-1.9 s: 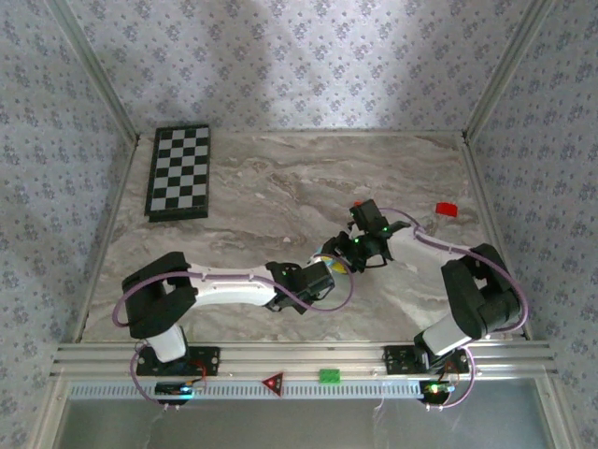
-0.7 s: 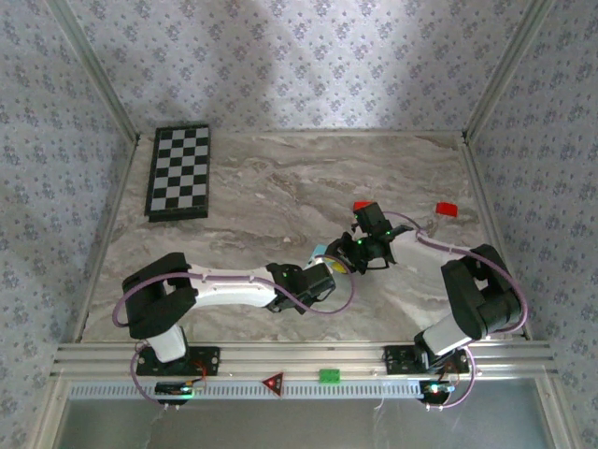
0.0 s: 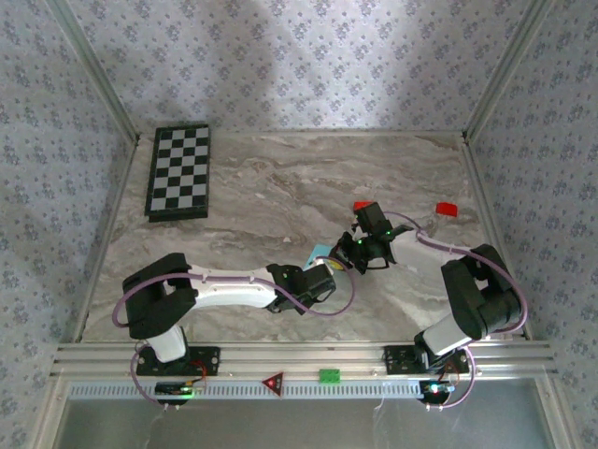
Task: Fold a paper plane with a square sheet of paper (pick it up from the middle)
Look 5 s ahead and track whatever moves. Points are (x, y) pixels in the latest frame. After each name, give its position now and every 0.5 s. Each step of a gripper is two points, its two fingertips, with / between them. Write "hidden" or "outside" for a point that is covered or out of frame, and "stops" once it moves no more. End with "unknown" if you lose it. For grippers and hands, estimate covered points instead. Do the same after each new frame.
light blue folded paper: (318, 266) (318, 266) (318, 266) (318, 266) (320, 266) (326, 266) (334, 266) (342, 264) (348, 262) (349, 262) (343, 260)
robot's left gripper: (301, 286)/(303, 288) (299, 283)/(303, 288) (299, 283)/(302, 286) (301, 285)/(301, 285) (303, 286)/(304, 286) (312, 289)/(312, 289) (318, 289)/(318, 289) (332, 286)/(333, 286) (336, 285)/(336, 285) (337, 285)/(337, 285) (316, 278)/(317, 278)
robot's right gripper: (329, 261)/(330, 262) (328, 261)/(329, 261) (328, 260)/(329, 260) (328, 256)/(332, 260) (361, 250)/(368, 258) (361, 254)/(367, 262) (358, 255)/(363, 262) (354, 263)/(356, 265) (349, 263)/(350, 264) (350, 262)/(352, 264) (367, 259)/(369, 262)

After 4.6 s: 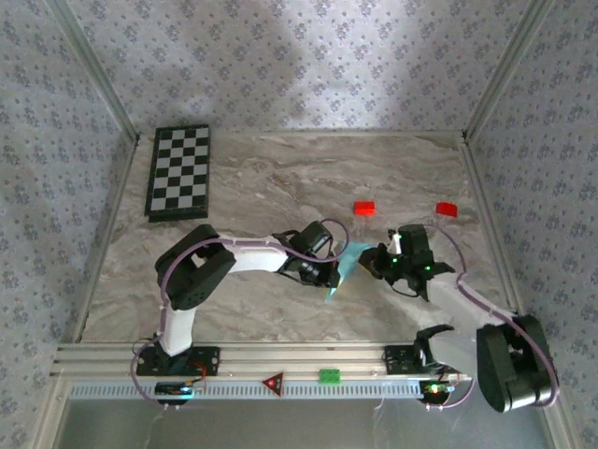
light blue folded paper: (349, 262) (342, 260) (335, 258) stops
robot's left gripper: (336, 284)/(336, 284) (316, 277)/(317, 277) (324, 278)/(324, 278) (325, 279)/(325, 279) (327, 280)/(327, 280) (328, 280)/(328, 280) (328, 280)/(328, 280) (328, 280)/(329, 280) (328, 280)/(329, 280) (328, 281)/(330, 281) (325, 284)/(327, 284)
robot's right gripper: (358, 260)/(359, 262) (361, 262)/(363, 264) (337, 262)/(337, 263) (330, 257)/(330, 257) stops

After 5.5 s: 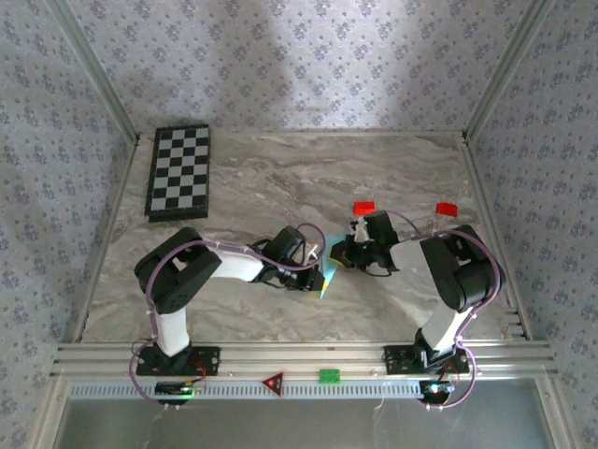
robot's left gripper: (324, 288)/(324, 288) (322, 292)/(323, 292) (312, 295)/(313, 295) (335, 276)/(335, 276) (339, 278)/(339, 278) (335, 284)/(335, 284) (328, 290)/(328, 290) (316, 301)/(316, 302) (329, 275)/(330, 275) (333, 271)/(333, 271) (331, 276)/(331, 276)

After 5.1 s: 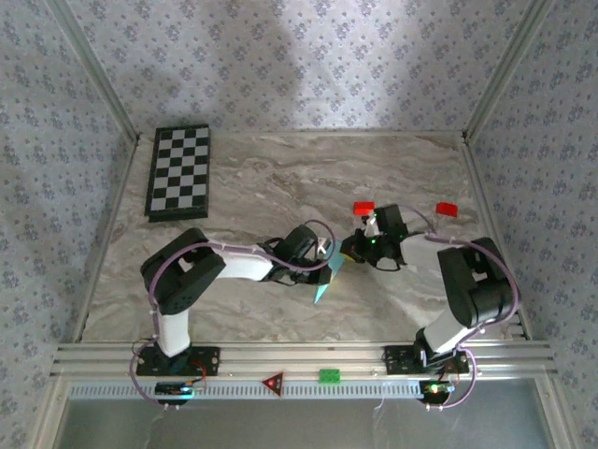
robot's left gripper: (329, 278)/(329, 278) (325, 283)/(325, 283) (325, 283)/(325, 283) (326, 283)/(326, 283) (326, 284)/(327, 284) (325, 285)/(325, 285) (328, 284)/(329, 284) (324, 292)/(324, 292) stops
robot's right gripper: (339, 251)/(340, 252) (330, 257)/(330, 257) (336, 263)/(336, 263) (350, 250)/(351, 250) (344, 244)/(345, 245) (337, 260)/(337, 261) (337, 259)/(338, 259) (337, 259)/(338, 259) (334, 251)/(334, 252) (326, 277)/(326, 277) (340, 261)/(341, 261)

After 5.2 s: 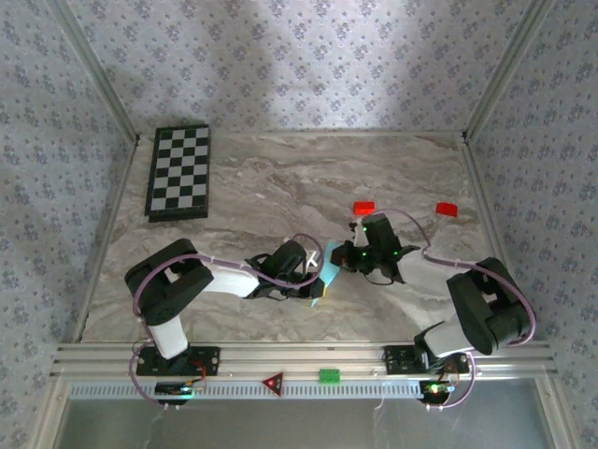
robot's left gripper: (324, 291)/(324, 291) (324, 291)/(324, 291) (324, 291)/(324, 291) (324, 291)/(324, 291) (339, 275)/(340, 275) (328, 290)/(328, 290) (312, 290)/(312, 290) (311, 268)/(316, 268) (320, 271)/(326, 270) (329, 271)/(333, 271) (326, 271)/(326, 271)
robot's right gripper: (330, 259)/(331, 259) (350, 251)/(351, 251) (346, 238)/(347, 238) (341, 260)/(342, 260) (342, 260)/(343, 260) (343, 261)/(343, 261) (342, 256)/(344, 257) (354, 258)/(360, 262) (348, 273)/(354, 276) (346, 279)/(349, 281) (345, 271)/(350, 275)

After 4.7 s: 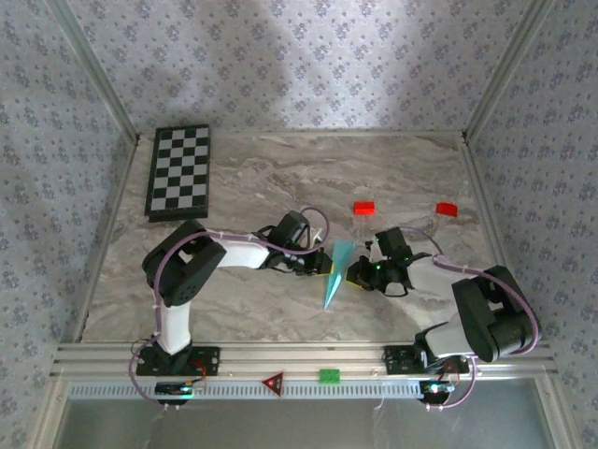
light blue folded paper: (338, 266) (326, 261) (319, 264) (312, 266) (307, 268) (307, 268) (308, 268) (304, 266) (296, 263) (291, 260) (292, 260)
robot's left gripper: (332, 271)/(333, 271) (321, 266)/(321, 266) (308, 267)/(308, 267) (301, 269)/(307, 269) (298, 270)/(308, 271) (298, 272)/(309, 274) (303, 277)/(310, 278) (304, 281)/(308, 281) (296, 278)/(297, 278) (286, 274)/(289, 274) (283, 275)/(291, 275)
robot's right gripper: (346, 279)/(349, 281) (340, 259)/(347, 264) (319, 257)/(327, 262) (318, 266)/(318, 266) (317, 268)/(318, 268) (318, 268)/(318, 268) (318, 268)/(318, 268) (318, 267)/(319, 268) (324, 258)/(331, 261) (350, 258)/(357, 264) (347, 260)/(354, 265)

